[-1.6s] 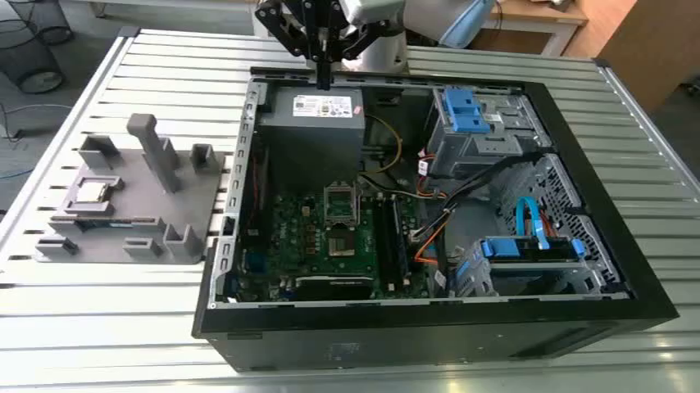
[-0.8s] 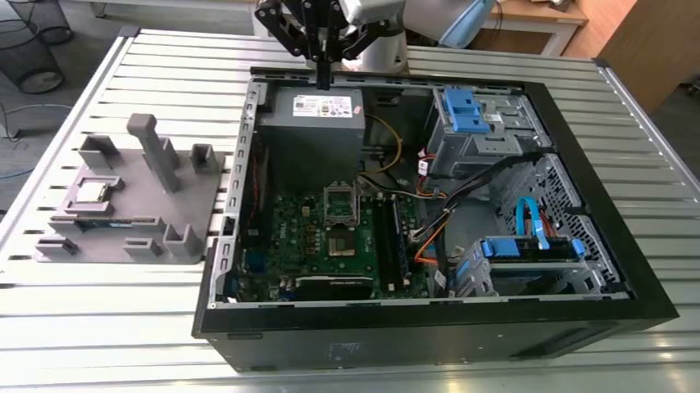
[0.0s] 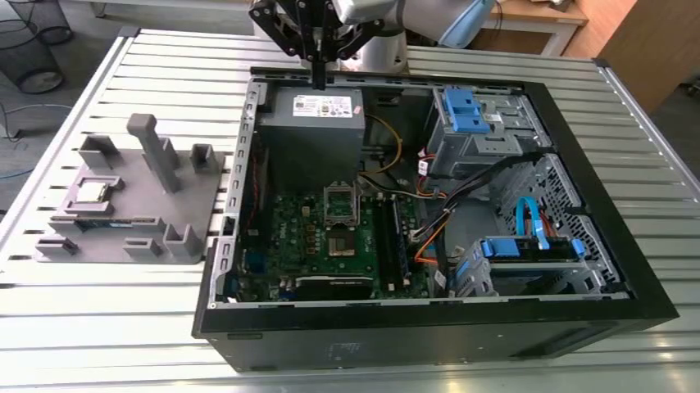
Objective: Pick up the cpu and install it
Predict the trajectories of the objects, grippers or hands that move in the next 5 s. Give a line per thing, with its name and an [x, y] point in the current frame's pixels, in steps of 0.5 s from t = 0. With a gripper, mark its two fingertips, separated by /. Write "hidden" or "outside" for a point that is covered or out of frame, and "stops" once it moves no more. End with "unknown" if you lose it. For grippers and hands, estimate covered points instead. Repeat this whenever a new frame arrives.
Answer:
gripper: [321, 89]/[321, 89] [316, 89]/[315, 89] [309, 89]/[308, 89] [301, 89]/[301, 89] [293, 89]/[292, 89] [285, 89]/[284, 89] [277, 89]/[277, 89] [271, 89]/[271, 89] [266, 89]/[265, 89] [260, 88]/[260, 88] [258, 88]/[258, 88]

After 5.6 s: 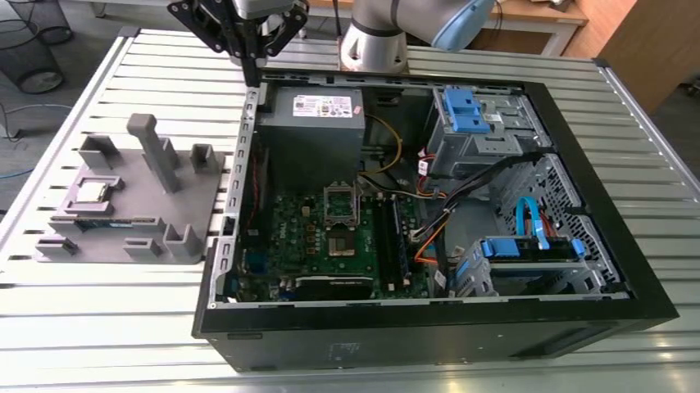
gripper: [257, 88]/[256, 88] [253, 88]/[253, 88] [249, 88]/[248, 88] [243, 88]/[243, 88] [236, 88]/[235, 88] [227, 89]/[227, 89] [219, 89]/[219, 89] [212, 89]/[211, 89] [204, 89]/[204, 89] [198, 89]/[197, 89] [193, 89]/[193, 89]

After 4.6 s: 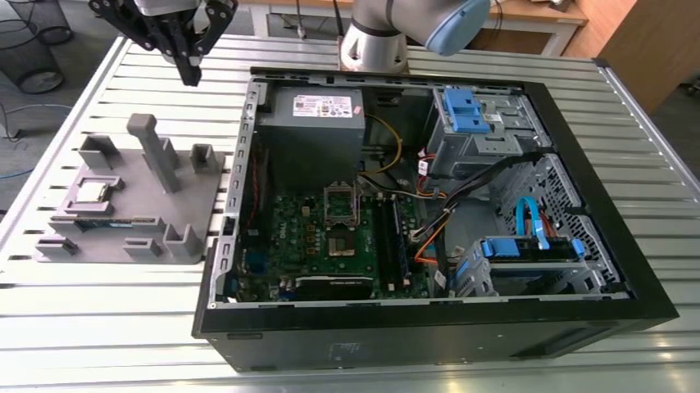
gripper: [197, 89]/[196, 89] [192, 89]/[192, 89] [190, 89]/[189, 89] [189, 89]/[188, 89] [186, 89]/[185, 89] [182, 89]/[182, 89] [178, 89]/[178, 89] [176, 89]/[176, 89] [176, 90]/[176, 90] stops

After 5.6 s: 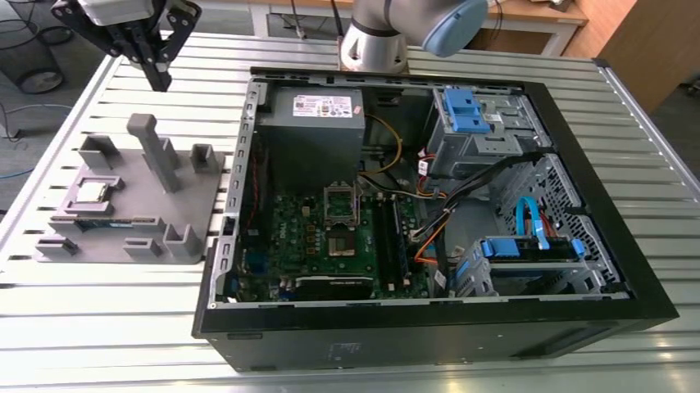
gripper: [167, 95]/[167, 95] [165, 95]/[164, 95] [162, 96]/[162, 96] [162, 96]/[162, 96] [160, 96]/[159, 96] [156, 96]/[155, 96] [150, 96]/[150, 96] [144, 96]/[143, 96] [137, 96]/[137, 96] [130, 96]/[130, 96] [123, 96]/[123, 96]

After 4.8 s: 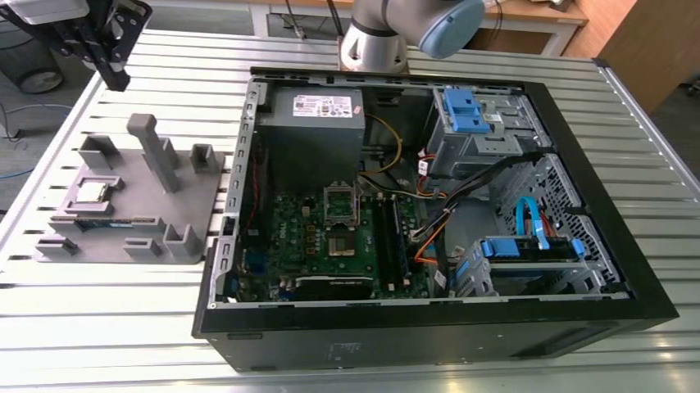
gripper: [126, 96]/[125, 96] [120, 96]/[119, 96] [117, 96]/[117, 96] [116, 96]/[115, 96] [111, 98]/[110, 98] [107, 100]/[106, 100] [103, 103]/[103, 103] [101, 107]/[101, 107] [99, 111]/[99, 111] [97, 114]/[97, 114] [95, 118]/[94, 118]

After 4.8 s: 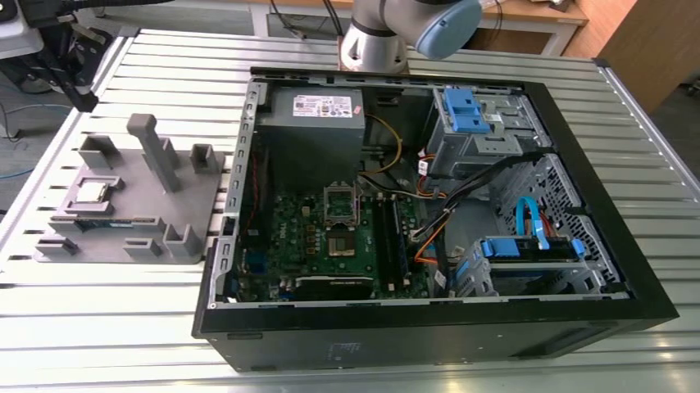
gripper: [96, 116]/[95, 116] [93, 120]/[92, 120] [90, 122]/[89, 122] [87, 124]/[87, 124] [85, 126]/[85, 126] [83, 127]/[83, 127] stops

